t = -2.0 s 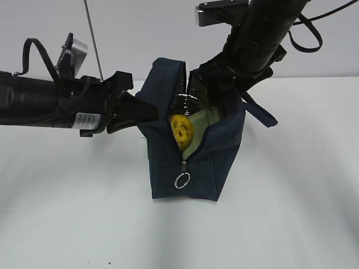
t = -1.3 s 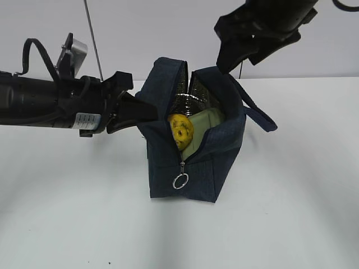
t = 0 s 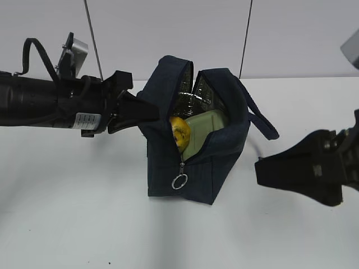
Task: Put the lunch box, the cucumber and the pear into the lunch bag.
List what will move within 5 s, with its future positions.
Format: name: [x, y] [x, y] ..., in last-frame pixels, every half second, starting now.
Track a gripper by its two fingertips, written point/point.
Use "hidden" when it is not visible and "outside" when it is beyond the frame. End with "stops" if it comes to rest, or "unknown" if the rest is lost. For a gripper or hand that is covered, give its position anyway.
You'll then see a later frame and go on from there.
navy lunch bag: [194, 132] [194, 132] [194, 132] [194, 132] [193, 135] [192, 136] [192, 136] [192, 136] [192, 136] [196, 135] [200, 134]
robot's left gripper: [158, 114]/[158, 114] [158, 114]/[158, 114] [158, 114]/[158, 114] [158, 114]/[158, 114] [153, 125]/[164, 122] [151, 138]/[161, 139] [150, 141]/[158, 142] [152, 129]/[158, 129] [164, 138]/[164, 138] [169, 137]/[169, 137] [171, 138]/[171, 138]
robot's right gripper: [258, 177]/[284, 172] [243, 204]/[262, 190] [246, 197]/[265, 180] [233, 223]/[250, 205] [214, 246]/[227, 221] [205, 234]/[216, 208] [191, 225]/[201, 201] [187, 222]/[197, 198] [187, 221]/[196, 196] [184, 216]/[194, 194] [188, 203]/[197, 185]

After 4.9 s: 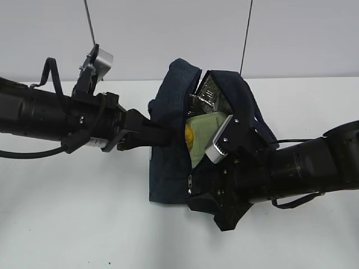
robot's left gripper: [171, 138]/[171, 138] [172, 138]/[172, 138] [178, 139]/[178, 139] [178, 139]/[178, 139] [178, 139]/[178, 139] [178, 139]/[178, 139] [178, 139]/[179, 139] [179, 139]/[179, 139] [179, 139]/[179, 139] [178, 135]/[178, 135] [177, 133]/[178, 132]
robot's right gripper: [188, 203]/[197, 185] [187, 204]/[196, 186] [186, 214]/[196, 197] [186, 208]/[196, 191] [190, 197]/[198, 184] [196, 191]/[199, 188] [192, 191]/[194, 189] [190, 193]/[194, 187] [192, 190]/[192, 190] [194, 195]/[194, 195] [200, 188]/[200, 187]

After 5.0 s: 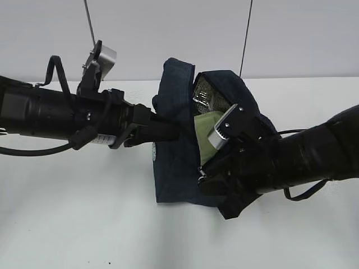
navy lunch bag: [204, 133] [197, 133] [194, 138] [194, 140] [195, 140] [198, 144] [198, 148] [198, 149] stops
robot's left gripper: [177, 133]/[178, 132] [173, 138]/[182, 136] [173, 143]/[183, 142] [176, 145]/[185, 144] [176, 157]/[185, 158] [188, 170]/[190, 171] [182, 176]/[182, 176] [180, 179]/[180, 179] [180, 180]/[181, 180] [180, 181]/[182, 181] [178, 185]/[178, 185]
robot's right gripper: [200, 188]/[200, 187] [199, 167]/[199, 167] [200, 165]/[200, 165] [202, 170]/[202, 170] [198, 159]/[198, 159] [198, 157]/[198, 156] [201, 143]/[201, 142] [207, 116]/[207, 115] [202, 108]/[202, 108] [205, 97]/[205, 97] [206, 92]/[206, 92]

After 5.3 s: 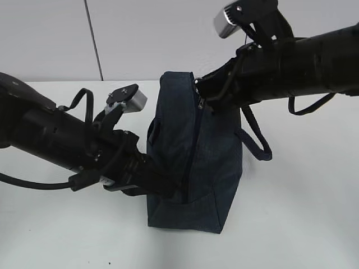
navy lunch bag: [195, 152] [194, 153] [193, 153] [193, 153] [195, 155] [195, 158] [196, 159] stops
robot's left gripper: [174, 191]/[174, 191] [171, 195]/[171, 195] [171, 197]/[171, 197] [171, 198]/[171, 198] [171, 200]/[171, 200] [172, 205]/[172, 205] [139, 157]/[150, 159] [136, 75]/[149, 70] [171, 85]/[184, 82] [180, 92]/[182, 92] [183, 92]/[185, 92]
robot's right gripper: [201, 88]/[201, 88] [200, 63]/[200, 63] [193, 56]/[193, 56] [194, 60]/[194, 60] [207, 68]/[207, 69] [204, 74]/[204, 74] [205, 74]/[205, 74] [205, 76]/[205, 76] [205, 76]/[205, 76] [206, 76]/[206, 76] [209, 76]/[209, 76]

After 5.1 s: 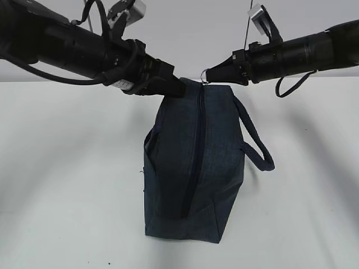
navy lunch bag: [194, 160] [189, 146] [183, 146] [179, 146] [175, 146] stops
robot's left gripper: [183, 90]/[185, 90] [190, 74]/[191, 73] [189, 72]/[191, 72] [183, 76]/[184, 76] [165, 62]/[176, 61] [119, 25]/[130, 23] [56, 25]/[68, 26] outside/[17, 8] outside outside outside
robot's right gripper: [209, 76]/[209, 76] [215, 84]/[215, 84] [213, 86]/[213, 87] [217, 79]/[222, 81] [244, 66]/[253, 65] [274, 38]/[287, 37] outside outside outside stops

